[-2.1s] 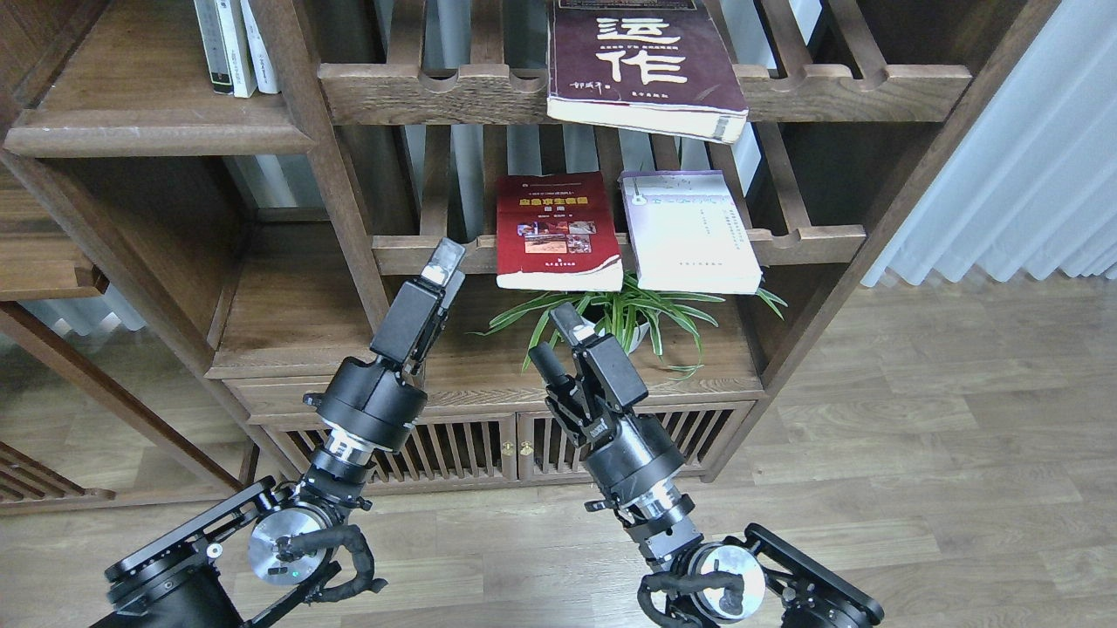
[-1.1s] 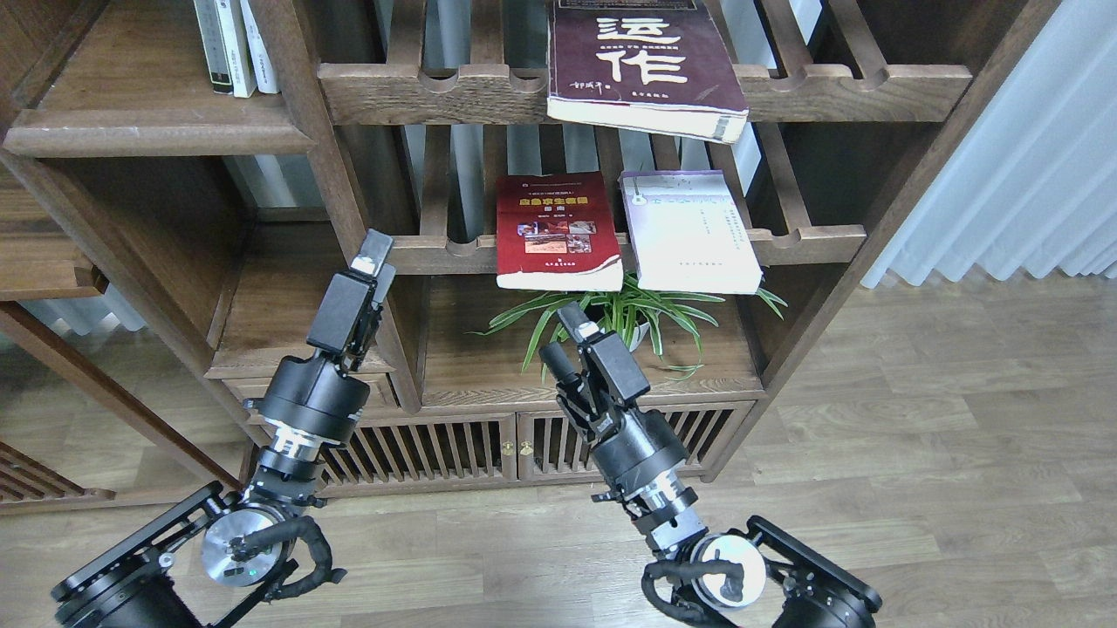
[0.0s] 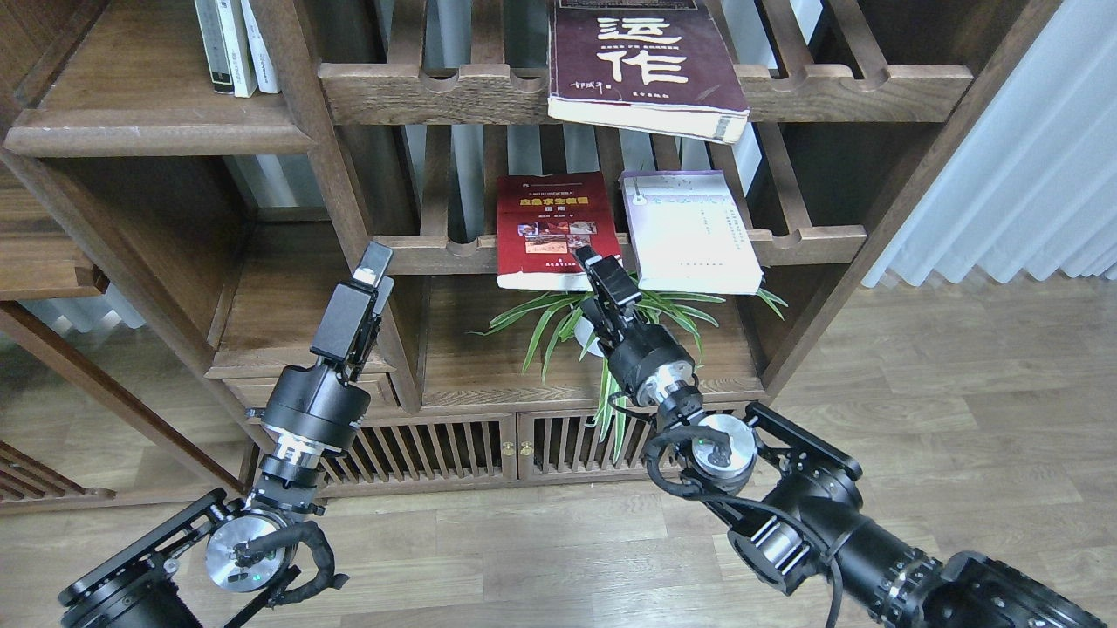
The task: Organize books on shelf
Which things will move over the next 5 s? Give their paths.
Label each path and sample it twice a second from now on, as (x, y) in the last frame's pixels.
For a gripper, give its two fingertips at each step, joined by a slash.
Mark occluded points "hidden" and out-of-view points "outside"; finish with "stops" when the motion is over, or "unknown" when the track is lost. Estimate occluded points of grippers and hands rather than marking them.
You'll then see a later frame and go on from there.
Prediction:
red book: (557, 232) (557, 232) (557, 232) (560, 222) (530, 205) (483, 263) (461, 326) (446, 342) (439, 355) (434, 360) (431, 362)
robot's left gripper: (351, 241)/(438, 279) (349, 243)/(436, 281) (347, 243)/(434, 281) (332, 252)/(416, 287) (285, 246)/(371, 273) (318, 262)/(393, 302) (343, 295)/(411, 344) (378, 317)/(442, 369) (396, 316)/(451, 361) (415, 328)/(437, 347) (428, 344)/(433, 349)
robot's right gripper: (617, 261)/(554, 293) (624, 247)/(570, 272) (586, 257)/(567, 267) (585, 252)/(582, 253) (539, 263)/(536, 264) (516, 332)/(514, 334) (503, 362)/(501, 364) (490, 376)/(488, 379) (484, 390)/(482, 394) (477, 401)/(474, 405) (475, 404)/(471, 409)

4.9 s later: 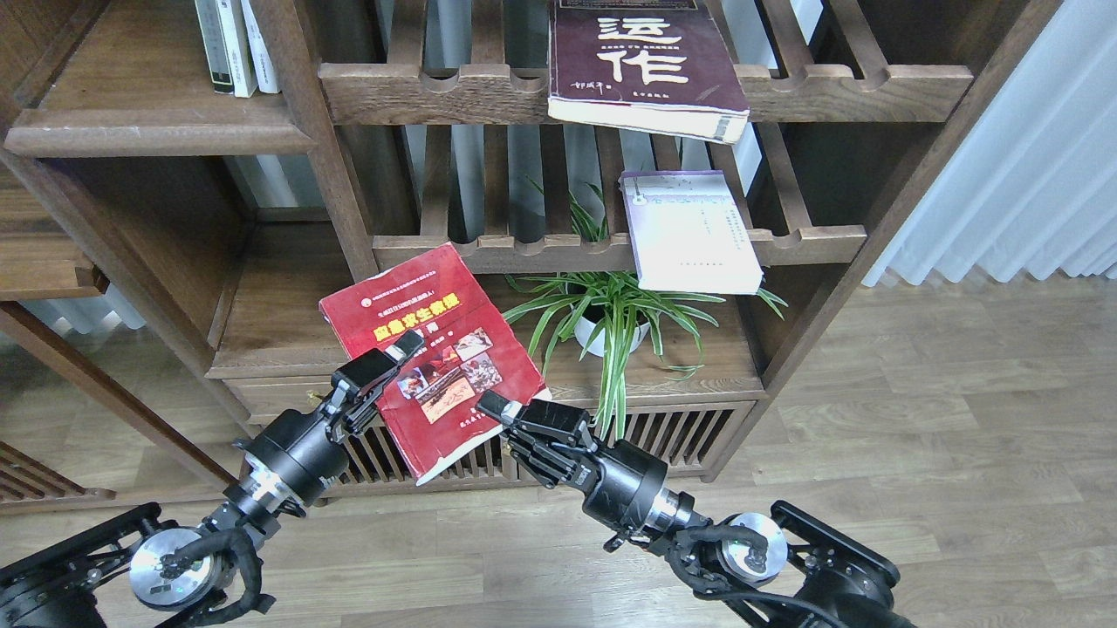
red book: (431, 361) (431, 366) (432, 365) (425, 369) (423, 376) (404, 376) (368, 350) (311, 247) (198, 150) (122, 98) (84, 18)
robot's left gripper: (428, 342)/(434, 347) (427, 348)/(434, 353) (424, 346)/(431, 353) (429, 357)/(438, 366) (416, 361)/(425, 369) (396, 355)/(398, 357) (363, 325)/(363, 325) (305, 221)/(305, 221) (200, 132)/(200, 133) (87, 47)/(87, 47) outside
robot's right gripper: (474, 403)/(471, 408) (495, 392)/(465, 431) (496, 396)/(493, 398) (494, 393)/(468, 423) (537, 373)/(495, 417) (576, 363)/(531, 400) (572, 363)/(528, 402) (565, 358)/(522, 400) (551, 351)/(507, 395) (547, 345)/(504, 389) (542, 342)/(499, 388)

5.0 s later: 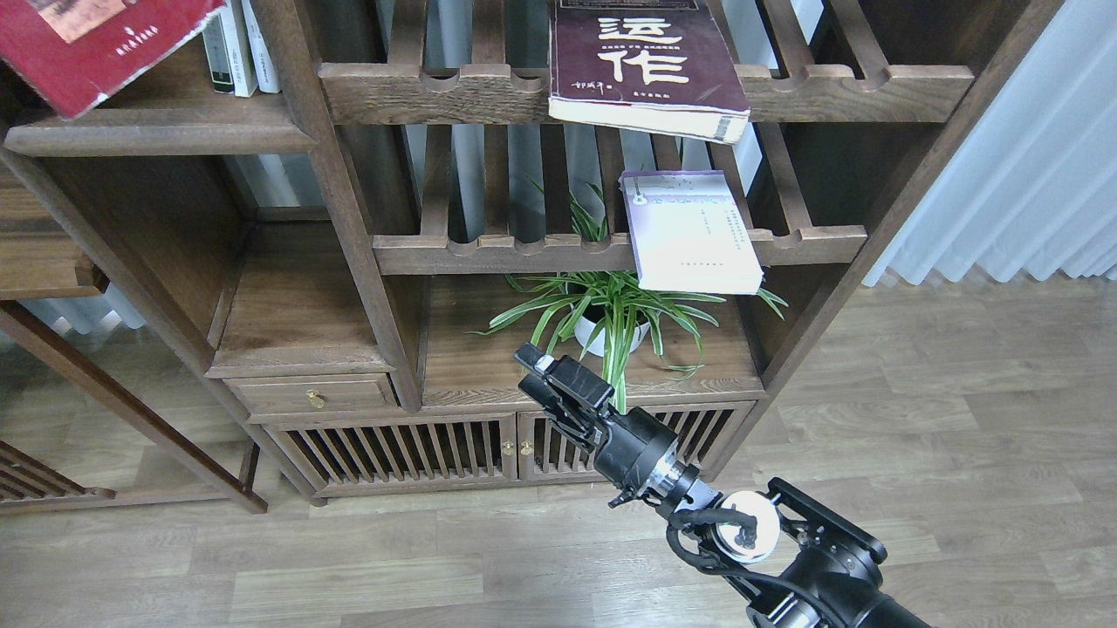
red book: (84, 17) (64, 13) (55, 10) (68, 10) (113, 11) (142, 17) (148, 19) (153, 25) (159, 33) stops

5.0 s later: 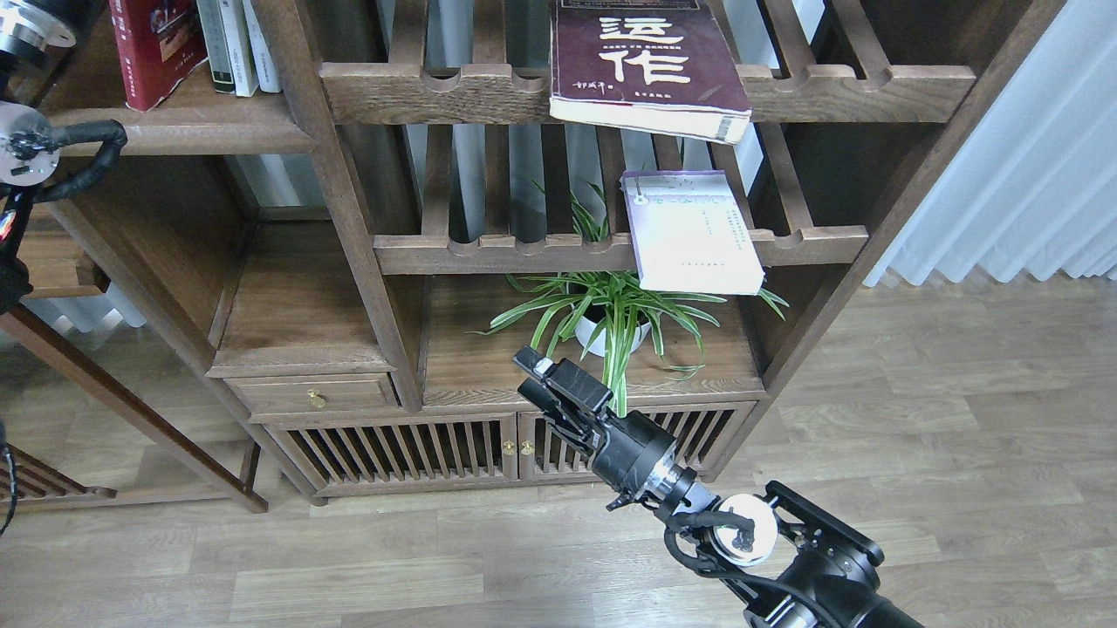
white book: (691, 232) (691, 232) (691, 232) (691, 232) (691, 232) (691, 232) (690, 232) (685, 234) (678, 236) (627, 253) (571, 300)
robot's left gripper: outside outside outside (164, 77)/(272, 116) (234, 119)/(339, 160) (259, 129)/(361, 170) (274, 134)/(374, 177) (275, 138)/(374, 181) (365, 207)/(436, 253) (357, 279)/(419, 326) (365, 306)/(423, 353)
robot's right gripper: (542, 345)/(498, 392) (548, 332)/(499, 380) (570, 296)/(515, 337) (660, 252)/(598, 274) (668, 274)/(609, 294) (712, 263)/(655, 277) (718, 252)/(678, 260) (712, 239)/(709, 239) (688, 262)/(685, 262) (648, 273)/(645, 274) (579, 328)/(576, 330)

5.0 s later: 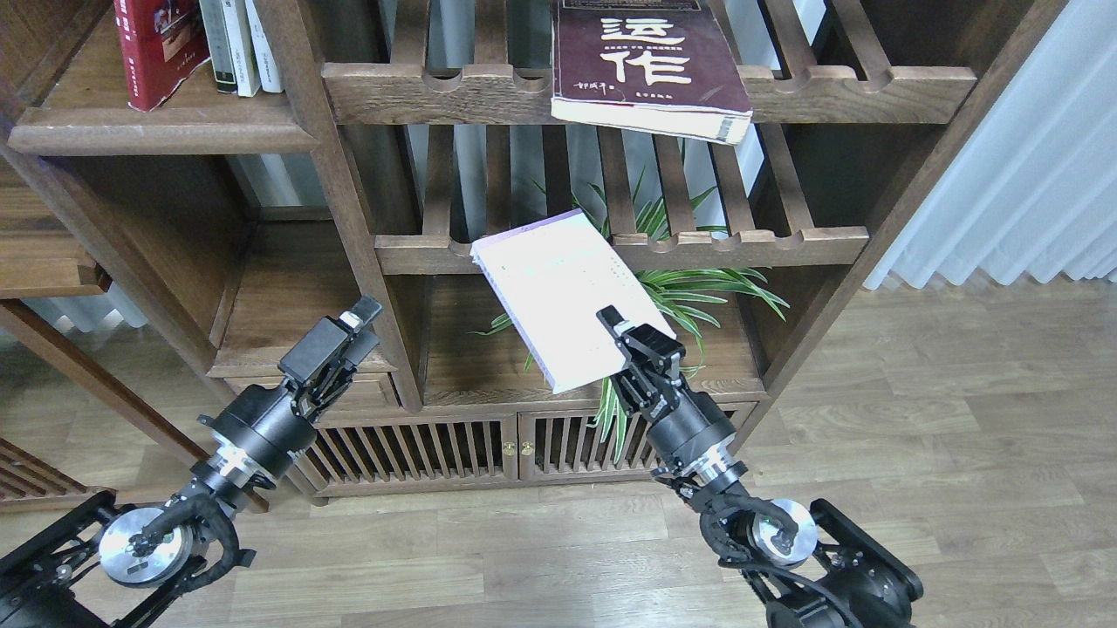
white book: (572, 300) (507, 321) (487, 347) (480, 358) (472, 359) (468, 354) (468, 354) (466, 354) stops
robot's left gripper: (365, 305)/(423, 353) (403, 320)/(459, 365) (433, 323)/(486, 364) (447, 329)/(485, 360) (462, 333)/(493, 360) (478, 346)/(482, 349) stops
robot's right gripper: (580, 328)/(577, 329) (540, 334)/(538, 335) (518, 364)/(515, 366) (514, 366)/(512, 368) (503, 377)/(500, 379) (501, 377)/(499, 380) (512, 368)/(493, 383) (510, 365)/(494, 379) (519, 351)/(494, 372) (510, 352)/(498, 362) (520, 343)/(490, 370)

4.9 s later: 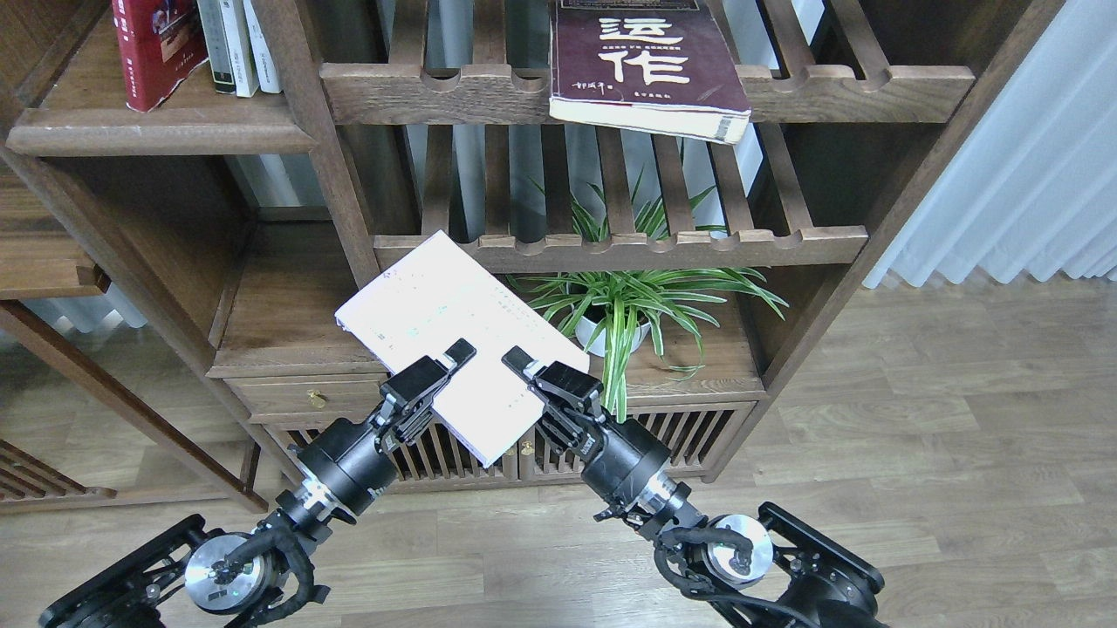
white book: (461, 347) (461, 350) (428, 368) (356, 345) (296, 244) (242, 110) (211, 34) (142, 6) hidden hidden hidden
robot's left gripper: (479, 354)/(483, 358) (478, 355)/(482, 358) (433, 380)/(435, 383) (366, 351)/(366, 352) (326, 269)/(326, 269) (269, 134)/(269, 134) outside outside outside outside outside
robot's right gripper: (512, 350)/(495, 365) (524, 342)/(492, 370) (561, 331)/(512, 369) (602, 311)/(548, 344) (593, 307)/(539, 342) (589, 307)/(536, 344) (588, 310)/(535, 349) stops

